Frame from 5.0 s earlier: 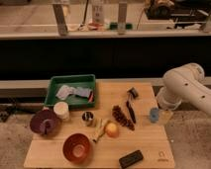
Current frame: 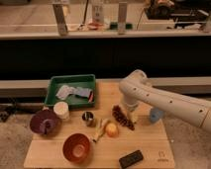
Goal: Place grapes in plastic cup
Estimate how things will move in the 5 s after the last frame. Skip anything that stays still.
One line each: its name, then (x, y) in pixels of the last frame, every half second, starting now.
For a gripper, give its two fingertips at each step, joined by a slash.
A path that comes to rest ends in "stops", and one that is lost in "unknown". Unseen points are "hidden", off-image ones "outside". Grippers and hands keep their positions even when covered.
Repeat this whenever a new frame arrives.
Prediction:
robot's right gripper: (135, 119)/(121, 102) (134, 120)/(121, 103) (133, 120)/(120, 103) (132, 121)/(119, 104) (131, 121)/(119, 104) (130, 122)/(118, 105) (129, 122)/(117, 105) (128, 122)/(117, 105) (128, 123)/(120, 105) (126, 124)/(118, 107) (123, 122)/(118, 110)

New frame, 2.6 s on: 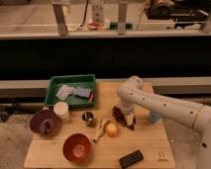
bunch of dark red grapes: (122, 118) (122, 118) (122, 118) (122, 118) (122, 118) (119, 117) (116, 114) (120, 113) (125, 109) (133, 104) (145, 100)
robot's right gripper: (130, 122)/(118, 105) (129, 122)/(117, 105) (128, 122)/(118, 105) (129, 123)/(120, 105) (125, 125)/(118, 107) (123, 121)/(119, 111) (123, 113)/(123, 112) (126, 109)/(126, 108) (128, 105)/(128, 103) (140, 99)/(140, 98) (154, 94)/(153, 93)

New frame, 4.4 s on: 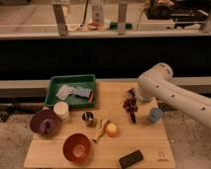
bunch of dark red grapes: (131, 105) (142, 101) (151, 100) (155, 104) (156, 107) (156, 109) (156, 109) (169, 125) hidden hidden hidden
blue plastic cup: (156, 115) (156, 115) (156, 115) (156, 115) (156, 115) (156, 115) (155, 115) (166, 122) (191, 144) hidden hidden
robot's right gripper: (137, 100)/(137, 99) (151, 94)/(151, 93) (160, 96)/(160, 94) (163, 99)/(163, 98) (165, 104)/(165, 102) (164, 109)/(164, 100) (165, 115)/(165, 95) (164, 115)/(164, 96) (164, 116)/(163, 96) stops

